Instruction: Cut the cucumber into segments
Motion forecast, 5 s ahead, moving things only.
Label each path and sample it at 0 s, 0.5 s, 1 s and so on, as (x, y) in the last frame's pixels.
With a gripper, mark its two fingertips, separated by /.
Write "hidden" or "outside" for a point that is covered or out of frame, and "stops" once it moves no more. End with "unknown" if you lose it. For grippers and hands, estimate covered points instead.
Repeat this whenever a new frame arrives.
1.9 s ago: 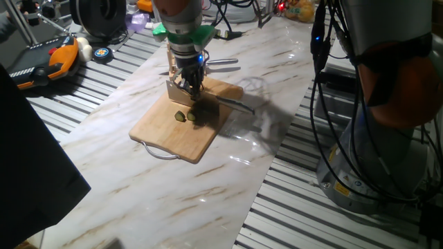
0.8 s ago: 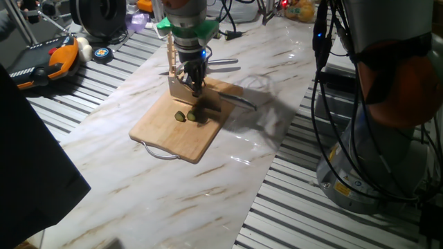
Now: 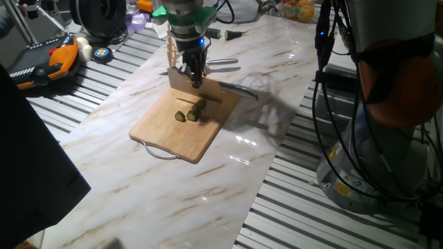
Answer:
steel cleaver: (206, 85) (206, 86) (208, 89) (208, 94) (208, 95) (208, 95) (208, 96) (210, 96) (212, 96) (213, 95) (211, 90)
gripper: (199, 87)/(199, 86) (200, 88)/(200, 87) (201, 90)/(201, 90) (202, 95)/(203, 94) (202, 95)/(203, 95) (202, 97)/(202, 96) (202, 98)/(202, 97) (202, 98)/(203, 97) (206, 99)/(207, 98) (206, 96)/(207, 96) (205, 91)/(206, 90)

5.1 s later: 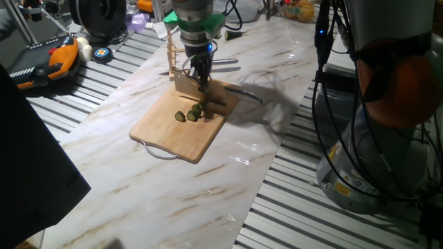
steel cleaver: (211, 89) (207, 86) (204, 83) (201, 78) (200, 72) (200, 71) (200, 71) (201, 68) (201, 65) (202, 62) (204, 51)
gripper: (205, 91)/(205, 90) (202, 88)/(203, 87) (195, 81)/(196, 81) (194, 78)/(194, 77) (193, 73)/(193, 72) (193, 73)/(193, 72) (193, 73)/(193, 72) (193, 72)/(193, 71) (193, 68)/(193, 67) (196, 61)/(196, 60) (198, 53)/(198, 52)

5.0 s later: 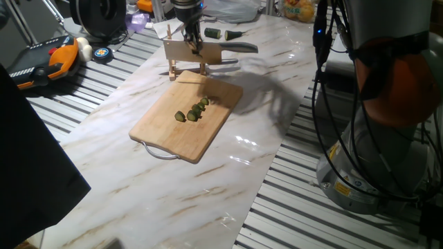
steel cleaver: (204, 51) (204, 51) (204, 50) (204, 50) (204, 47) (205, 44) (207, 37) (208, 34) (210, 33) stops
gripper: (198, 53)/(198, 52) (198, 52)/(198, 52) (198, 52)/(198, 52) (198, 53)/(198, 53) (198, 53)/(198, 53) (199, 46)/(199, 45) (202, 38)/(202, 38) (205, 35)/(205, 34) (206, 35)/(206, 34) stops

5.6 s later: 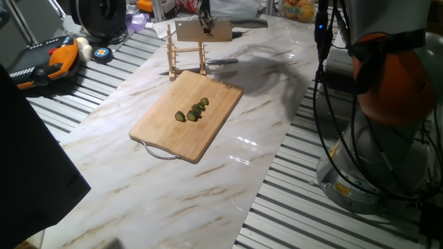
steel cleaver: (215, 30) (215, 30) (215, 30) (215, 30) (215, 30) (215, 30) (212, 27) (208, 22) (206, 21) (205, 23) (204, 26)
gripper: (209, 32)/(209, 31) (209, 32)/(209, 31) (209, 32)/(209, 31) (209, 32)/(209, 31) (209, 32)/(209, 31) (209, 32)/(209, 31) (208, 31)/(208, 30) (203, 25)/(203, 24) (202, 23)/(202, 23) (200, 24)/(201, 24) (199, 29)/(199, 28)

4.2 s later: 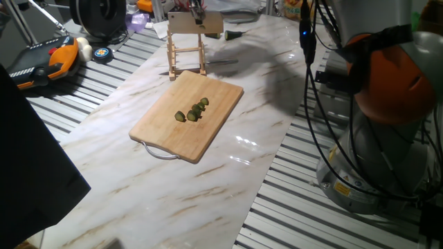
steel cleaver: (206, 21) (204, 24) (203, 29) (202, 35) (201, 37) (201, 36) (201, 35) (201, 39) (201, 42) stops
gripper: (201, 24)/(201, 23) (200, 25)/(200, 25) (199, 33)/(200, 32) (199, 37)/(199, 37) (198, 41)/(198, 41) (198, 38)/(198, 37) (197, 38)/(197, 37) (197, 41)/(197, 41) (198, 45)/(198, 45) stops

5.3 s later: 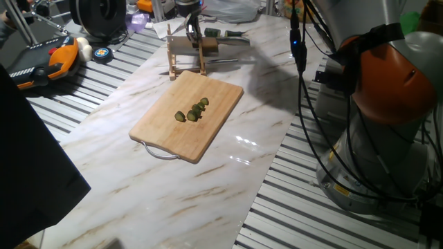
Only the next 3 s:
gripper: (198, 48)/(198, 47) (198, 48)/(198, 46) (197, 47)/(198, 43) (197, 47)/(198, 41) (197, 37)/(199, 31) (198, 34)/(200, 27) (203, 39)/(207, 32)

